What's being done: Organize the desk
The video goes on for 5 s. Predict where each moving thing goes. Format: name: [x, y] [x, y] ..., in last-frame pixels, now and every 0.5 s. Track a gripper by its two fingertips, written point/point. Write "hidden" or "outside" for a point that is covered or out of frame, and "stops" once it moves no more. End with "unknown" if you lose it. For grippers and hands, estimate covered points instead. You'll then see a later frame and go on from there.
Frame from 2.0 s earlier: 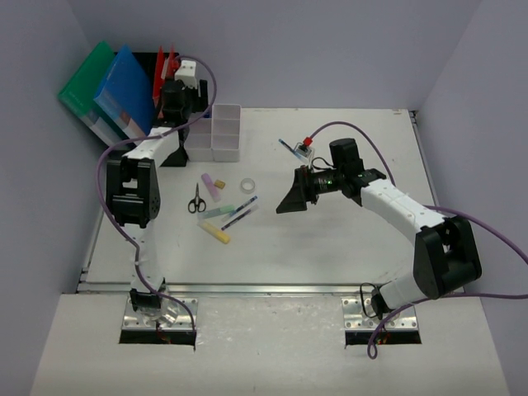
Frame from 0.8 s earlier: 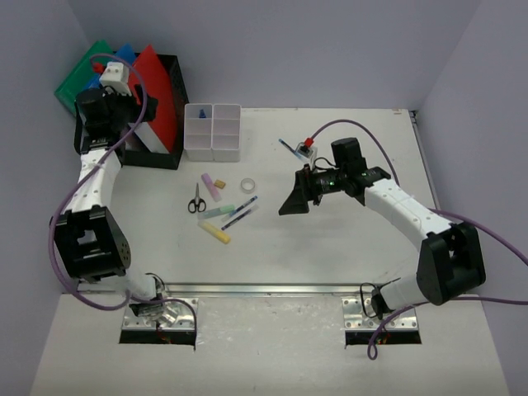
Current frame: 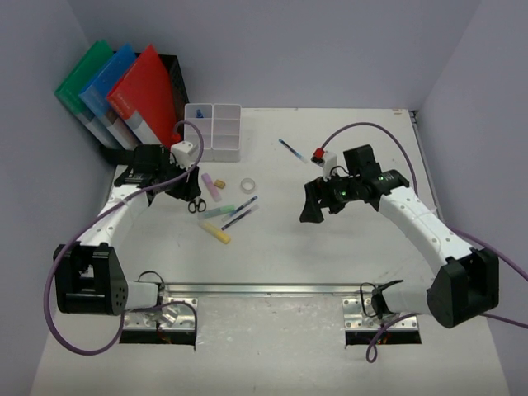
blue ballpoint pen: [240, 208] [240, 208] [240, 208] [243, 207] [251, 204] [257, 201] [250, 197] [248, 196] hidden [266, 179] [262, 175]
robot's left gripper: [190, 187]/[200, 192] [224, 184]/[231, 190] [242, 197]/[247, 202] [246, 201]/[251, 206] [251, 204]/[251, 204] [267, 186]/[267, 186] [254, 187]/[254, 186] [252, 187]/[252, 187] [251, 192]/[258, 187] [217, 158]/[226, 158] [238, 149]/[242, 159]
robot's right gripper: [300, 219]/[317, 207] [314, 237]/[331, 223] [328, 228]/[345, 216] [329, 219]/[346, 206] [324, 196]/[339, 175] [281, 192]/[284, 168] [251, 209]/[246, 195] [245, 208]/[240, 199] [242, 199]/[241, 198] [258, 179]/[258, 178] [248, 175]/[248, 175]

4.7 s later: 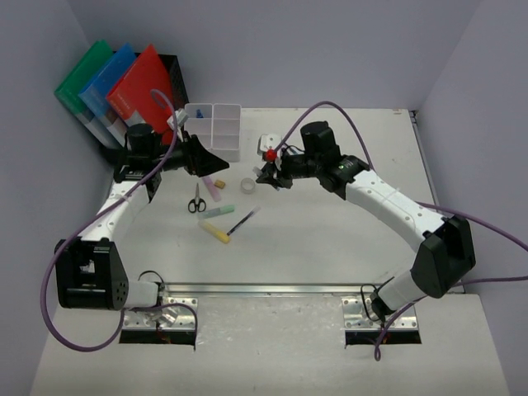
blue ballpoint pen: [266, 179] [260, 173] [257, 170] [256, 165] [250, 139] [232, 122] [214, 107] [214, 103] [214, 100] hidden [222, 116]
robot's left gripper: [221, 161]/[228, 166] [243, 151]/[247, 161] [251, 146]/[252, 152] [256, 148]/[256, 149] [250, 109]/[250, 110] [220, 89]/[221, 90] [213, 81]/[214, 82] [213, 74]/[214, 74] [215, 83]/[218, 84] [234, 115]/[242, 120] [249, 212]/[255, 219]
robot's right gripper: [256, 179]/[256, 178] [247, 172]/[247, 171] [245, 169]/[245, 168] [245, 165]/[245, 164] [262, 156]/[275, 139] [309, 142]/[327, 132] [312, 145]/[330, 134] [312, 147]/[330, 136] [312, 147]/[331, 136] [312, 148]/[330, 137] [312, 150]/[329, 140]

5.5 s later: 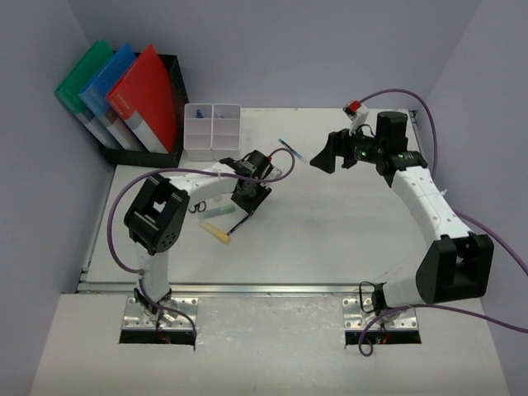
dark purple pen: [243, 220] [238, 182] [234, 143] [230, 107] [218, 98] [221, 106] [225, 115] stops
robot's left gripper: [247, 210]/[252, 214] [256, 215]/[257, 215] [258, 146]/[258, 147] [234, 80]/[235, 80] [218, 70]/[219, 70] [223, 87]/[232, 88] [216, 87]/[237, 91] [196, 90]/[220, 94] [196, 99]/[220, 108] [259, 153]/[266, 176] [293, 171]/[292, 188]
robot's right gripper: [312, 161]/[329, 152] [313, 162]/[331, 152] [314, 158]/[333, 151] [311, 156]/[328, 152] [311, 163]/[329, 157] [313, 164]/[331, 156] [304, 163]/[321, 156] [298, 158]/[312, 151] [298, 150]/[298, 150] [288, 158]/[288, 158] [278, 171]/[278, 171]

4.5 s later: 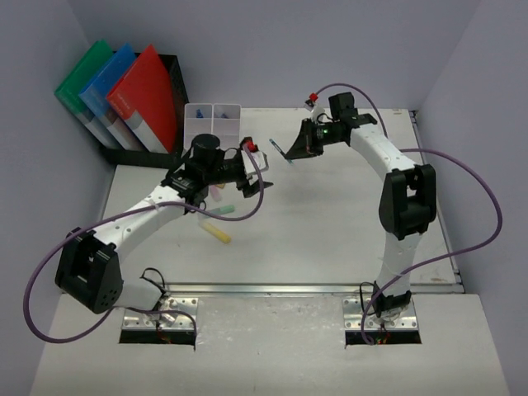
light blue pen: [282, 153] hidden hidden [229, 136] hidden hidden hidden hidden [221, 115] stops
robot's left gripper: [265, 157]/[271, 181] [293, 171]/[292, 188] [294, 179]/[293, 180] [248, 114]/[249, 116] [238, 80]/[240, 81] [231, 67]/[233, 68] [226, 83]/[242, 90] [229, 82]/[238, 91] [240, 202]/[245, 210] [225, 205]/[233, 214] [229, 208]/[231, 210]
robot's right gripper: [286, 158]/[286, 158] [278, 171]/[278, 171] [277, 173]/[278, 176] [314, 137]/[326, 146] [328, 147]/[347, 147] [333, 150]/[354, 148] [334, 152]/[355, 149] [331, 154]/[351, 150] [330, 160]/[349, 157] [329, 170]/[348, 166] [330, 169]/[349, 166]

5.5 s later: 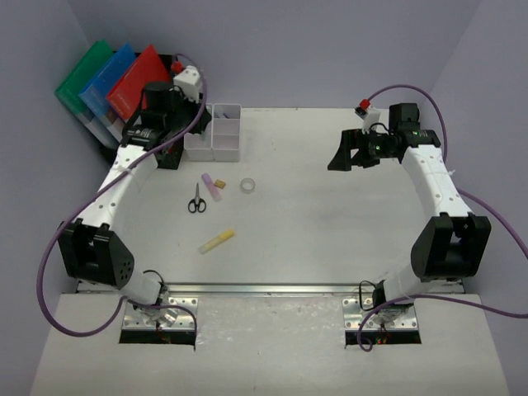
green highlighter: [203, 134] [198, 130] hidden hidden hidden [193, 130] [193, 130] [193, 130] hidden hidden hidden
robot's left gripper: [208, 117]/[213, 118] [200, 99]/[204, 100] [198, 98]/[202, 99] [193, 103]/[197, 104] [191, 111]/[209, 117] [230, 228]/[241, 244] [219, 228]/[231, 242] [233, 221]/[236, 224] [196, 98]/[201, 98] [197, 98]/[202, 98] [199, 106]/[203, 106]

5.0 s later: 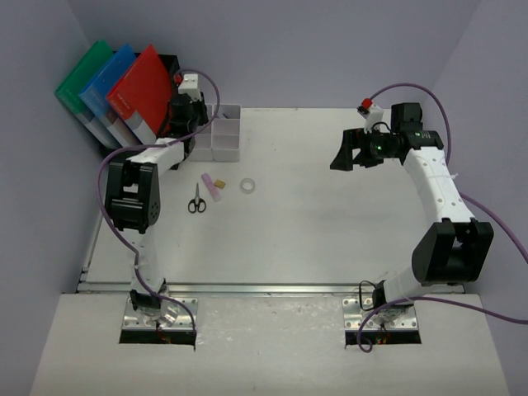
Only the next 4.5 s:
pink highlighter: [211, 187] [211, 187] [211, 187] [211, 188] [211, 190] [209, 175] [207, 143] [210, 139] hidden [202, 130]
robot's left gripper: [199, 106]/[203, 106] [189, 118]/[202, 117] [185, 155]/[194, 151] [196, 175]/[203, 171] [200, 179]/[207, 175] [200, 177]/[204, 175] [190, 108]/[194, 107] [185, 92]/[189, 91] [191, 93]/[195, 92] [187, 107]/[203, 105]

